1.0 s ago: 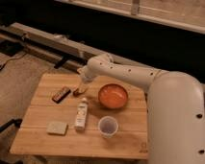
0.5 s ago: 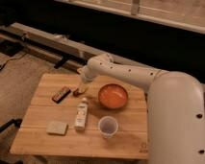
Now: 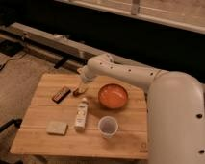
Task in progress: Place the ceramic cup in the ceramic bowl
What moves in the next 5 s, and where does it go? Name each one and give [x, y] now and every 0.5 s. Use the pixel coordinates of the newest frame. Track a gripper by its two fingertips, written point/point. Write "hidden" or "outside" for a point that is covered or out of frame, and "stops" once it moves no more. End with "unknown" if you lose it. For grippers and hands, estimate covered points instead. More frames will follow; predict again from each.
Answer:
white cup: [108, 127] [108, 127] [108, 127] [108, 127] [108, 127] [108, 127] [108, 127] [108, 127] [108, 127] [108, 127] [106, 122]
robot's right gripper: [79, 93]/[77, 74] [79, 93]/[77, 74] [79, 93]/[77, 74] [80, 92]/[77, 73] [85, 90]/[80, 70] [93, 106]/[90, 84] [100, 117]/[100, 93] [103, 122]/[104, 99] [104, 125]/[106, 102] [104, 126]/[106, 105] [104, 119]/[105, 111]

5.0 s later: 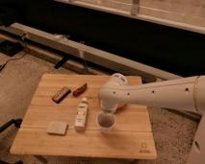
white cup: [106, 122] [106, 114] [111, 100] [113, 95] [112, 94] [111, 94] [110, 96] [108, 97] [110, 97] stops
robot's right gripper: [104, 119]/[105, 111] [105, 108]/[105, 107] [110, 95]/[110, 93] [113, 90]/[113, 87] [112, 95]/[112, 83] [111, 95]/[110, 79] [109, 94]/[108, 78] [109, 93]/[107, 77] [109, 93]/[107, 77] [109, 93]/[107, 77] [109, 89]/[105, 73]

